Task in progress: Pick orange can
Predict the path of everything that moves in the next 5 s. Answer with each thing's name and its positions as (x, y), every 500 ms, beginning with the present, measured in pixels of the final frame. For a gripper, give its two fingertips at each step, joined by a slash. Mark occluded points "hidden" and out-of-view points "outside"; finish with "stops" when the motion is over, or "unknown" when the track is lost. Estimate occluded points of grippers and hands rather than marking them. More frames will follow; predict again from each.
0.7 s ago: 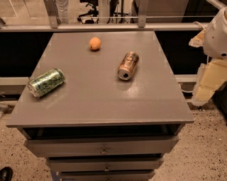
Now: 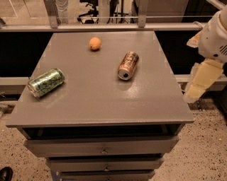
orange can: (128, 66) (128, 66) (128, 66) (128, 66) (128, 66) (128, 66) (128, 66) (128, 67) (133, 62) (136, 56) (132, 49)
robot gripper: (187, 100)/(188, 44) (163, 89)/(173, 56) (145, 78)/(159, 57) (130, 69)/(146, 53) (117, 66)/(138, 54) (108, 67)/(136, 56) (104, 69)/(140, 57) (110, 73)/(134, 65) (121, 69)/(136, 61) (131, 61)/(138, 53) (128, 53)/(133, 46)

